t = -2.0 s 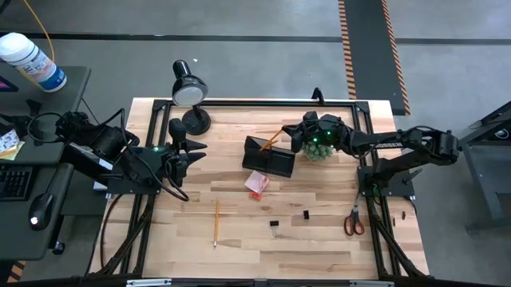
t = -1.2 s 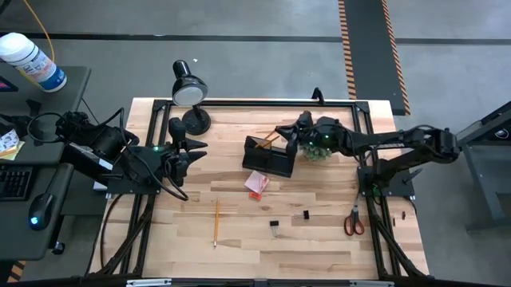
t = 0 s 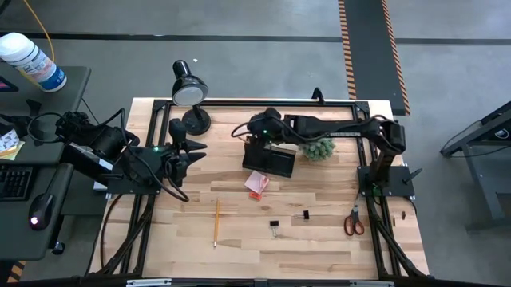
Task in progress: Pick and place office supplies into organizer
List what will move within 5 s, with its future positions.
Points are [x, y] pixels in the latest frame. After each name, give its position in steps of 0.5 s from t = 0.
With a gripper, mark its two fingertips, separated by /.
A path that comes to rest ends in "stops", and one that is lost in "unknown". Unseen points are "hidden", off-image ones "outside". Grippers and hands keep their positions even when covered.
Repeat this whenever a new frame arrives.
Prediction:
robot's left gripper: [207, 146]/[206, 153] [202, 153]/[200, 159] [200, 186]/[196, 191] [208, 209]/[203, 211] [214, 217]/[209, 217] [217, 220]/[213, 219] [221, 224]/[217, 222] [218, 225]/[214, 223] [219, 222]/[214, 221] [216, 224]/[211, 224] [216, 225]/[210, 224]
robot's right gripper: [246, 138]/[249, 132] [248, 182]/[248, 175] [259, 205]/[259, 197] [277, 198]/[278, 190] [286, 197]/[287, 190] [286, 197]/[287, 190] [289, 200]/[290, 192] [290, 203]/[292, 196] [292, 207]/[294, 200] stops

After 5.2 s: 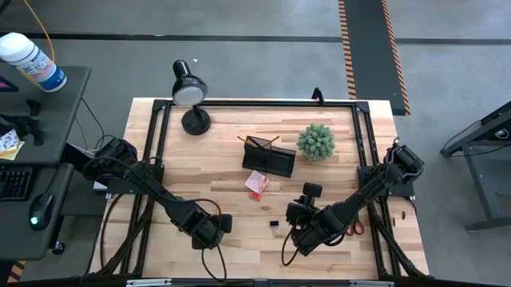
yellow pencil 2: [216, 222] [216, 222] [216, 222] [217, 222] [219, 223] [230, 224] [237, 224] stops
robot's left gripper: [216, 225]/[211, 225] [216, 225]/[211, 224] [215, 225]/[210, 225] [215, 226]/[210, 226] [215, 227]/[211, 226] [212, 227]/[212, 227] [222, 224]/[220, 224] [237, 233]/[229, 232] [242, 223]/[234, 224] [243, 225]/[235, 226] [235, 227]/[235, 227]

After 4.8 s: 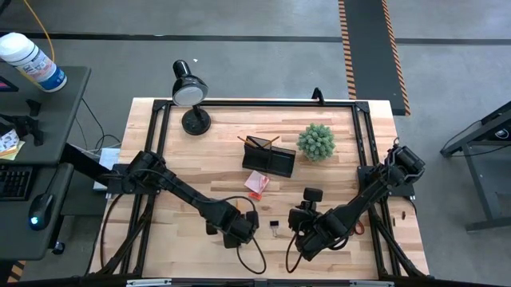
yellow pencil 2: [239, 223] [239, 223] [237, 222] [232, 212] [243, 191] [249, 169] [246, 146] [248, 142] [252, 142] [260, 139] [262, 140]
robot's left gripper: [239, 225]/[235, 226] [234, 226]/[233, 226] [227, 217]/[227, 218] [232, 213]/[232, 213] [248, 194]/[248, 194] [249, 163]/[249, 163] [245, 143]/[245, 143] [245, 139]/[245, 139] [253, 142]/[253, 142] [262, 134]/[262, 134] [264, 136]/[264, 136]
robot's right gripper: [295, 215]/[296, 207] [294, 216]/[296, 209] [296, 219]/[297, 211] [294, 215]/[296, 207] [290, 203]/[292, 197] [287, 200]/[290, 193] [287, 200]/[290, 193] [286, 198]/[289, 192] [291, 184]/[295, 178] stops

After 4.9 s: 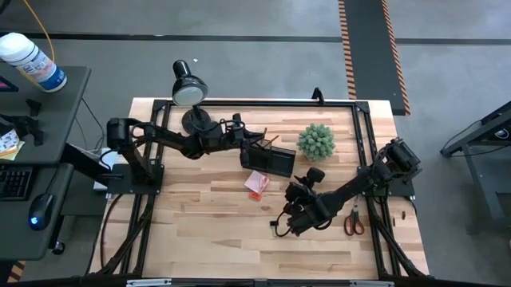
yellow pencil 2: [262, 140] [260, 142] [261, 144] [263, 149] [263, 151] [265, 150] stops
robot's left gripper: [264, 136]/[264, 136] [262, 138]/[262, 138] [262, 142]/[262, 142] [264, 147]/[264, 148] [264, 147]/[264, 148] [264, 143]/[264, 152] [267, 142]/[266, 155] [264, 161]/[260, 172] [241, 210]/[235, 216] [221, 228]/[214, 233] [217, 223]/[211, 228]
robot's right gripper: [290, 182]/[294, 176] [290, 182]/[294, 176] [290, 182]/[294, 177] [290, 182]/[294, 177] [290, 183]/[294, 177] [290, 182]/[293, 177] [290, 183]/[293, 177] [291, 188]/[294, 182] [299, 204]/[302, 197] [302, 213]/[303, 206] [302, 212]/[302, 205]

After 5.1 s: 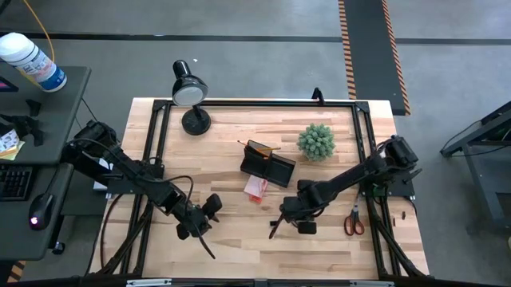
robot's right gripper: [302, 214]/[301, 207] [301, 216]/[300, 210] [301, 217]/[300, 210] [298, 217]/[297, 211] [298, 218]/[298, 213] [298, 217]/[298, 217] [297, 211]/[297, 211] [272, 189]/[272, 189] [248, 170]/[248, 170] [247, 159]/[247, 159] [247, 163]/[247, 163]

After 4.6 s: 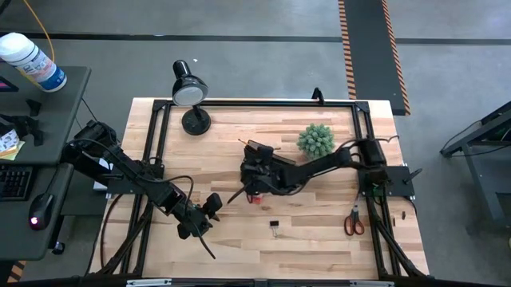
robot's right gripper: [247, 160]/[247, 160] [248, 163]/[248, 163] [250, 167]/[250, 164] [248, 176]/[248, 171] [264, 215]/[265, 210] [276, 223]/[278, 219] [278, 226]/[283, 222] [281, 229]/[286, 226] [275, 226]/[280, 223] stops

